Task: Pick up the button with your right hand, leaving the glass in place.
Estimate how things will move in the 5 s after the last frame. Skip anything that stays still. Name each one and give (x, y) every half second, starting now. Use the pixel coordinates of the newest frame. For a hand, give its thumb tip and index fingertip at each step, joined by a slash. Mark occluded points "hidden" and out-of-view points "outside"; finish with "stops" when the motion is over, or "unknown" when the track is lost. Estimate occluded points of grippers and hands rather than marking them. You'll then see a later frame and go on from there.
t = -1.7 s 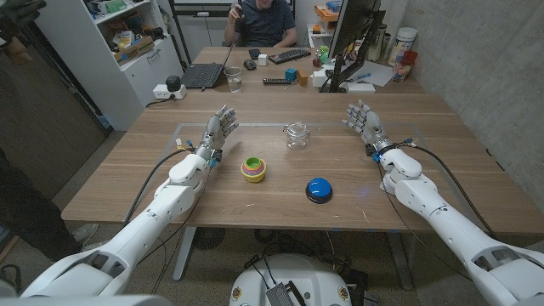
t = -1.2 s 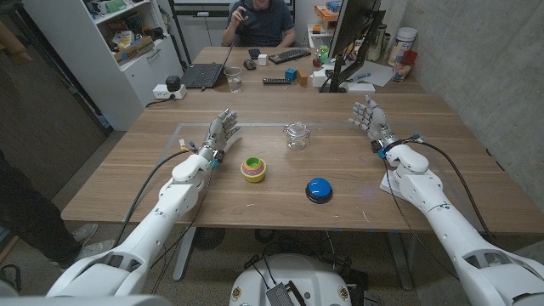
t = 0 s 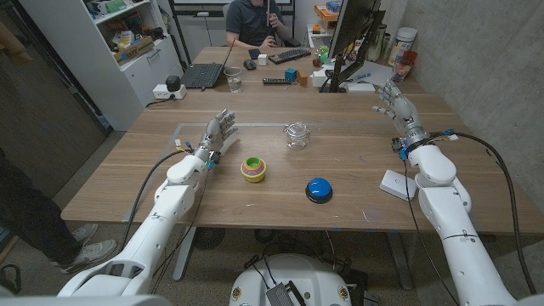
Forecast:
right robot hand: (373, 108)/(388, 80) (387, 108)/(397, 80) (392, 110)/(401, 81) (382, 115)/(398, 85) (373, 120)/(394, 88) (356, 127)/(379, 93) (335, 137)/(355, 98) (314, 146)/(332, 104) (310, 153)/(324, 114) (306, 161)/(317, 125) (304, 171)/(313, 137)

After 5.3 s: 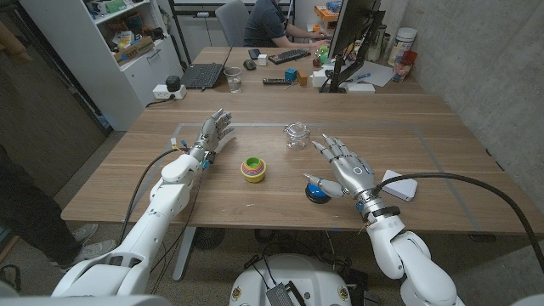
blue button with black base: (319, 190) (319, 190) (319, 190) (319, 190) (319, 190) (321, 188) (323, 187) (325, 186) (328, 184) (331, 183) (333, 176)
left robot hand: (234, 128)/(222, 109) (235, 129)/(222, 110) (234, 128)/(221, 110) (235, 128)/(222, 110) (235, 128)/(222, 109) (232, 126)/(220, 106) (231, 125)/(218, 105) (230, 123)/(216, 103) stops
right robot hand: (303, 175)/(312, 142) (299, 188)/(305, 155) (300, 190)/(308, 159) (304, 195)/(312, 163) (308, 197)/(314, 165) (310, 195)/(314, 166) (312, 192)/(314, 169) (314, 189)/(314, 171) (316, 187)/(312, 171) (319, 187)/(316, 172) (321, 181)/(320, 167)

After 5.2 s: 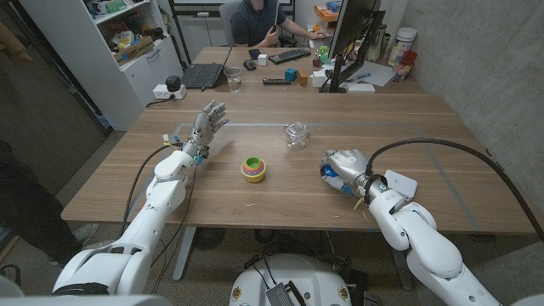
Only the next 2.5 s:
blue button with black base: (334, 173) (336, 161) (340, 153) (344, 145) (347, 137) (349, 132)
right robot hand: (322, 177)/(321, 162) (325, 166)/(324, 151) (329, 160)/(326, 144) (331, 151)/(329, 136) (333, 143)/(332, 128) (335, 136)/(333, 122)

